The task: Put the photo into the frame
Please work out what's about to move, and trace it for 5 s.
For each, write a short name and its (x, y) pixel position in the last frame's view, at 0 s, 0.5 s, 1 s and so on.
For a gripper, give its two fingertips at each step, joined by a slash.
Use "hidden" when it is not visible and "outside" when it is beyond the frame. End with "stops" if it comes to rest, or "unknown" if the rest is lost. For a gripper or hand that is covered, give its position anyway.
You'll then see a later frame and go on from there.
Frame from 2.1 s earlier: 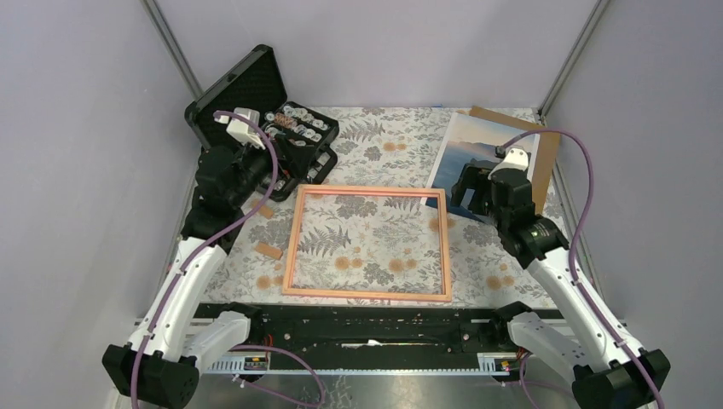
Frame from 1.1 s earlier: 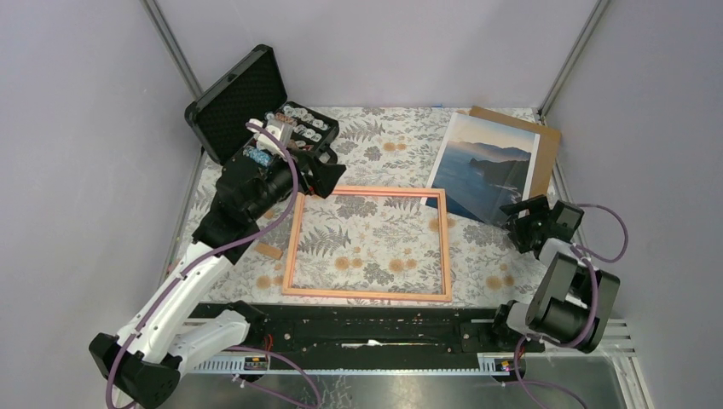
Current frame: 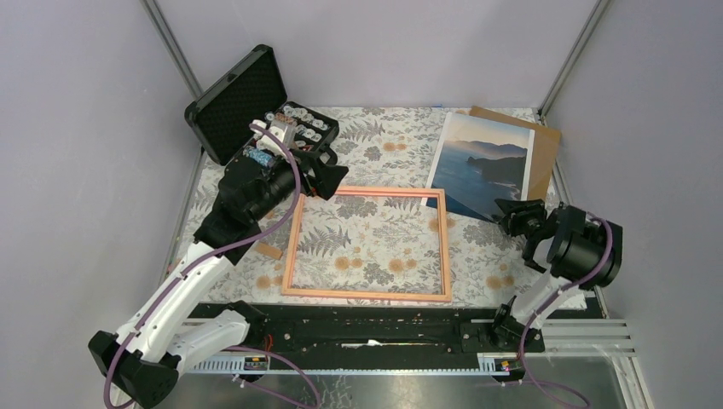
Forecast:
clear plastic sheet: (481, 167) (481, 165) (473, 155) (426, 158) (345, 218) (356, 247) stops
robot's left gripper: (319, 154)/(347, 166) (324, 158)/(352, 169) (325, 158)/(353, 169) (314, 157)/(343, 166) (273, 131)/(305, 141) (292, 133)/(324, 141) (297, 149)/(329, 156) (299, 152)/(330, 159) (301, 153)/(332, 160) (306, 155)/(336, 162) (308, 156)/(338, 163)
robot's right gripper: (497, 199)/(497, 208) (503, 194)/(503, 194) (514, 165)/(514, 165) (447, 143)/(447, 143) (393, 198)/(393, 198) (402, 215)/(404, 218) (412, 211)/(419, 224) (421, 208)/(424, 224) (418, 212)/(423, 228) (391, 238)/(413, 248) (396, 265)/(414, 278)

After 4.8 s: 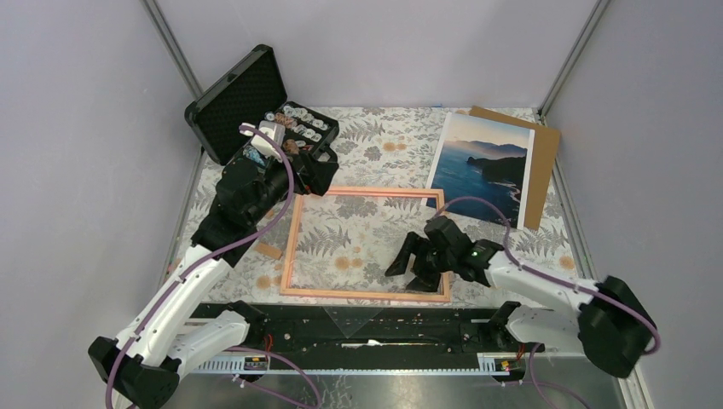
robot's right gripper: (386, 273)/(406, 286) (414, 274)/(428, 288) (403, 262)/(411, 273) (423, 235)/(423, 235) (438, 222)/(438, 222) (437, 203)/(439, 209) (435, 210)/(436, 220) (426, 209)/(426, 209) (425, 218)/(425, 218) (438, 218)/(438, 218) (431, 228)/(431, 228)

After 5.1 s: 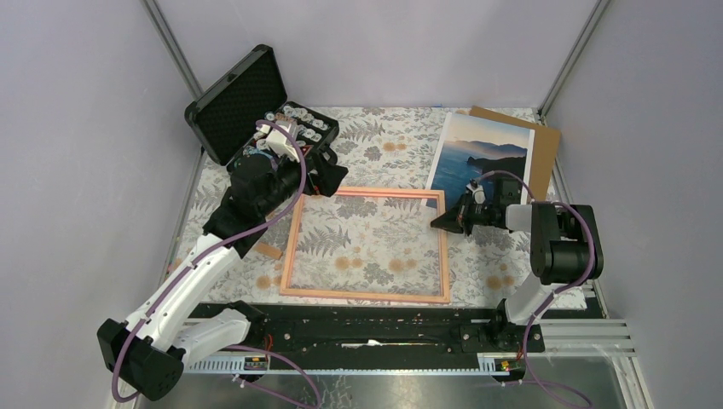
robot's right gripper: (431, 224)/(431, 224) (428, 217)/(428, 217) (419, 215)/(419, 215) (415, 214)/(418, 220) (416, 220)/(416, 220) (414, 212)/(414, 212) (416, 209)/(416, 209) (414, 208)/(414, 208) (413, 209)/(413, 209) (412, 210)/(412, 210) (411, 203)/(411, 203)

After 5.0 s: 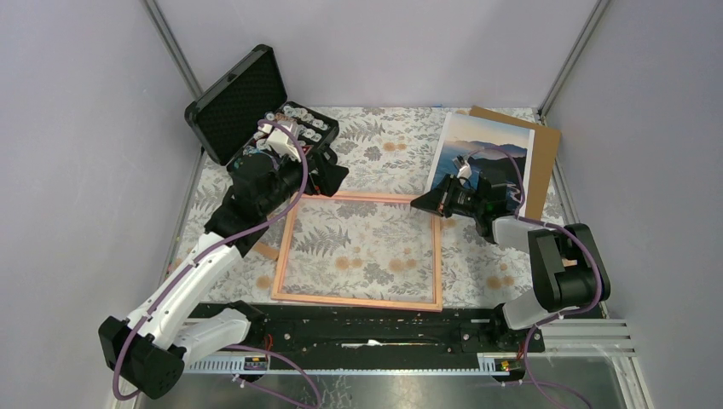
robot's left gripper: (319, 162)/(347, 168) (319, 162)/(347, 168) (319, 162)/(347, 168) (320, 163)/(348, 168) (320, 163)/(348, 169) (321, 163)/(349, 169) (321, 163)/(349, 169) (320, 163)/(348, 169) (320, 162)/(348, 168) (332, 167)/(359, 176) (334, 168)/(361, 178)
robot's right gripper: (411, 203)/(411, 203) (412, 207)/(412, 207) (410, 205)/(410, 205) (410, 216)/(415, 222) (409, 221)/(419, 231) (438, 208)/(463, 218) (436, 232)/(450, 236) (436, 230)/(441, 231) (441, 200)/(467, 206) (515, 210)/(523, 236) (516, 205)/(520, 228)

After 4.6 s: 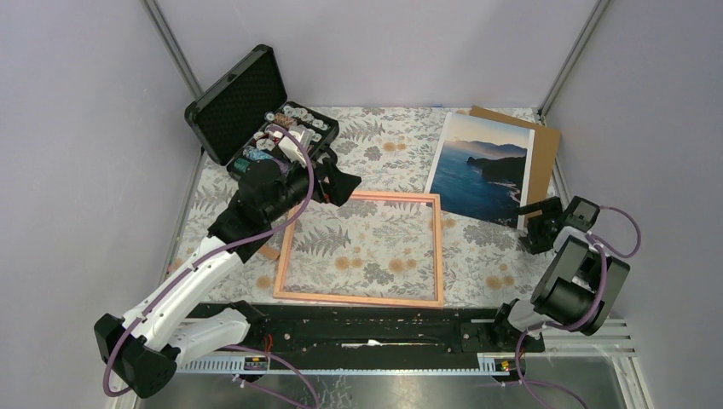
coastal landscape photo: (480, 167) (480, 167) (480, 166) (482, 164) (503, 159) (513, 146) (473, 160) (422, 197) (384, 228) (392, 230) (392, 230)
robot's left gripper: (333, 167)/(360, 177) (334, 168)/(361, 178) (334, 168)/(361, 178) (334, 169)/(362, 178) (335, 169)/(363, 178) (335, 169)/(362, 178) (326, 164)/(354, 172) (264, 151)/(298, 145) (262, 156)/(295, 150) (268, 156)/(300, 150) (273, 156)/(306, 152)
robot's right gripper: (515, 210)/(521, 236) (513, 205)/(515, 224) (516, 200)/(517, 212) (513, 201)/(512, 206) (538, 185)/(538, 185) (544, 124)/(544, 124) (457, 142)/(457, 142) (400, 214)/(400, 214) (371, 275)/(375, 268) (364, 277)/(386, 256) (443, 230)/(469, 245)

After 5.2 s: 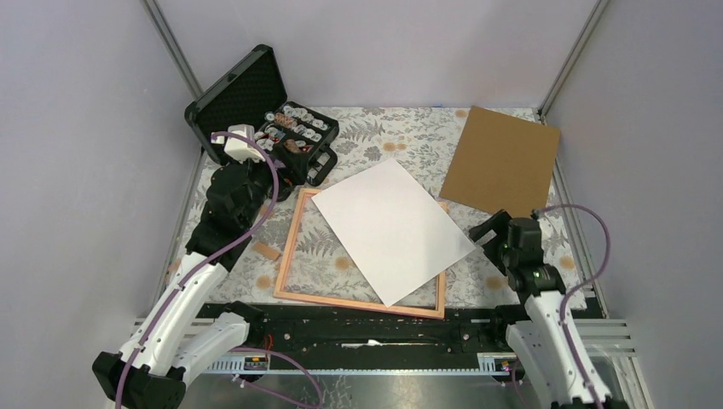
coastal landscape photo: (392, 230) (392, 230) (390, 228) (386, 228) (375, 251) (365, 255) (359, 253) stops
robot's left gripper: (275, 156)/(307, 152) (279, 157)/(310, 154) (280, 156)/(312, 154) (282, 157)/(314, 155) (284, 157)/(316, 156) (285, 157)/(316, 156) (286, 157)/(318, 156) (287, 157)/(319, 156) (287, 157)/(319, 156) (291, 158)/(322, 158) (304, 162)/(335, 165)
robot's right gripper: (470, 231)/(490, 253) (459, 241)/(471, 263) (453, 235)/(456, 240) (454, 209)/(454, 209) (436, 231)/(436, 231) (426, 220)/(426, 220) (418, 212)/(418, 212) (416, 212)/(416, 212) (416, 211)/(422, 218) (447, 199)/(470, 213) (513, 195)/(529, 219)

